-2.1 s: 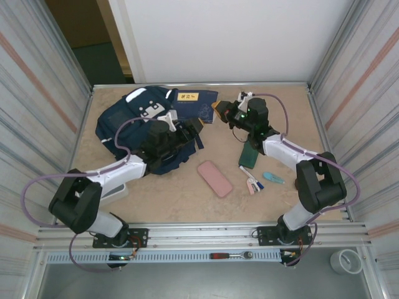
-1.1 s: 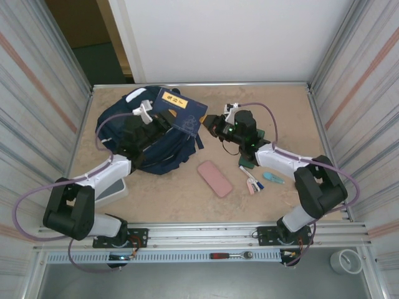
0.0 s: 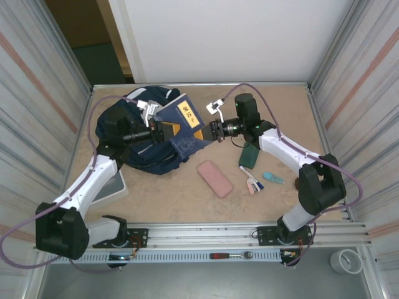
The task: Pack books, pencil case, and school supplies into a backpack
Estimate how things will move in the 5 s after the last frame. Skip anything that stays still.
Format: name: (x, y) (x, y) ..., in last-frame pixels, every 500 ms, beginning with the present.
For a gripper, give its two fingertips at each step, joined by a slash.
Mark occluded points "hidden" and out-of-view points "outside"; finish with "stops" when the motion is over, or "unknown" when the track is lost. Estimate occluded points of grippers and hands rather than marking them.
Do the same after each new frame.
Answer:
navy backpack: (146, 130) (146, 130) (146, 130) (146, 130) (149, 131) (160, 132) (171, 134) (173, 131) (169, 124) (166, 122) (168, 120)
blue book with yellow label: (184, 126) (220, 114) (226, 122) (216, 130) (192, 141) (186, 134) (180, 128) (178, 125) hidden hidden hidden
left gripper: (180, 127)/(178, 130) (181, 140)/(178, 146) (178, 143)/(174, 148) (169, 133)/(166, 138) (154, 112)/(154, 116) (159, 112)/(158, 116) (163, 112)/(163, 116) (166, 110)/(165, 114) (169, 106)/(170, 110) (178, 107)/(179, 112) (185, 103)/(185, 108)
right gripper: (194, 134)/(196, 137) (226, 124)/(228, 127) (231, 130)/(233, 133) (221, 136)/(223, 139) (199, 144)/(200, 148) (197, 140)/(198, 144) (194, 135)/(195, 141) (191, 126)/(191, 132) (191, 115)/(191, 120) (209, 120)/(209, 125) (206, 134)/(206, 140)

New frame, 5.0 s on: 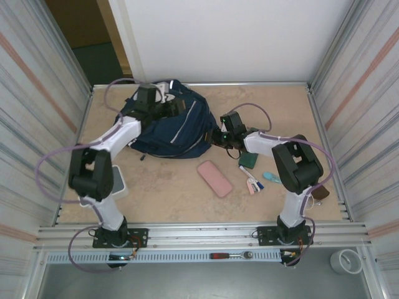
navy backpack: (168, 120) (178, 117) (180, 117) (181, 117) (181, 117) (181, 116) (181, 116) (181, 117) (179, 118) stops
left gripper: (185, 103)/(185, 108) (149, 139)/(152, 146) (159, 145)/(161, 151) (156, 144)/(158, 148) (156, 145)/(157, 149) (155, 143)/(156, 147) (155, 143)/(156, 147) (153, 143)/(154, 148) (149, 143)/(150, 148) (150, 141)/(151, 146) (158, 135)/(160, 142)
right gripper: (206, 134)/(206, 140) (226, 116)/(226, 122) (218, 118)/(218, 124) (201, 141)/(202, 149) (179, 153)/(181, 161) (169, 154)/(170, 161) (167, 154)/(169, 159) (175, 154)/(177, 159) (193, 153)/(194, 159) (205, 149)/(206, 155) (202, 144)/(203, 150)

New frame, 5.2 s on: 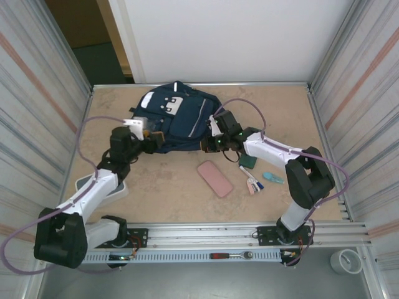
navy backpack: (176, 118) (174, 118) (173, 118) (171, 118) (171, 120) (170, 123) (170, 126) (169, 129) stops
left gripper: (162, 133)/(164, 141) (169, 137)/(170, 144) (176, 142)/(176, 147) (183, 146)/(181, 150) (186, 145)/(184, 149) (189, 143)/(187, 148) (189, 141)/(190, 149) (194, 138)/(199, 149) (195, 142)/(199, 151) (192, 143)/(194, 149) (187, 141)/(191, 150)
right gripper: (201, 142)/(201, 148) (204, 141)/(205, 147) (207, 140)/(208, 146) (211, 139)/(211, 145) (210, 139)/(211, 144) (210, 138)/(211, 144) (207, 141)/(208, 146) (203, 144)/(204, 149) (203, 143)/(205, 149) stops

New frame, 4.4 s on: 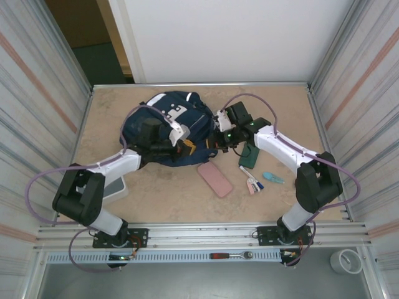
navy backpack: (169, 129) (168, 131) (168, 132) (166, 132) (163, 133) (163, 134) (164, 136) (164, 136) (165, 135) (165, 135) (178, 128)
left gripper: (193, 144)/(195, 148) (188, 141)/(192, 150) (190, 142)/(193, 149) (184, 144)/(185, 148) (181, 142)/(183, 147) (185, 141)/(188, 147) (182, 142)/(184, 147) (177, 142)/(179, 146) (174, 141)/(176, 146) (177, 144)/(178, 148) (179, 140)/(179, 144)
right gripper: (206, 141)/(208, 146) (204, 141)/(205, 146) (201, 141)/(203, 146) (202, 137)/(204, 143) (202, 136)/(203, 142) (198, 137)/(200, 143) (204, 133)/(205, 139) (209, 127)/(209, 132) (210, 120)/(211, 126) (202, 112)/(211, 122) (217, 113)/(220, 119)

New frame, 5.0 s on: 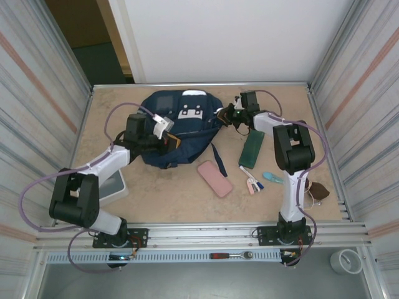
navy backpack: (178, 128) (177, 129) (177, 130) (178, 130) (165, 130) (161, 130) (156, 130) stops
left gripper: (179, 140)/(179, 144) (173, 139)/(173, 145) (168, 140)/(169, 148) (167, 146)/(168, 153) (152, 132)/(153, 138) (165, 144)/(164, 150) (179, 156)/(176, 163) stops
right gripper: (217, 113)/(220, 119) (210, 125)/(211, 130) (208, 130)/(208, 135) (214, 126)/(214, 131) (195, 145)/(195, 149) stops

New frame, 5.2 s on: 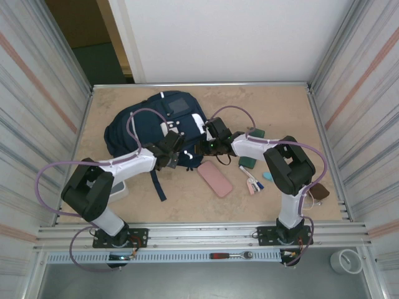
navy backpack: (156, 130) (156, 130) (157, 130) (158, 130) (161, 129) (167, 127) (173, 125) (175, 125) (176, 125) (179, 126) (181, 126)
left gripper: (178, 157)/(174, 166) (173, 157)/(171, 165) (172, 157)/(170, 165) (170, 157)/(169, 164) (169, 156)/(168, 163) (169, 154)/(168, 161) (168, 153)/(168, 159) (174, 152)/(174, 159) (171, 153)/(171, 160) (165, 152)/(163, 158) (158, 150)/(156, 156)
right gripper: (195, 147)/(195, 152) (196, 146)/(196, 151) (198, 145)/(198, 150) (200, 143)/(200, 148) (203, 140)/(203, 145) (207, 135)/(207, 140) (211, 130)/(211, 135) (193, 146)/(192, 154) (202, 143)/(201, 149) (206, 138)/(206, 143) (209, 137)/(209, 142)

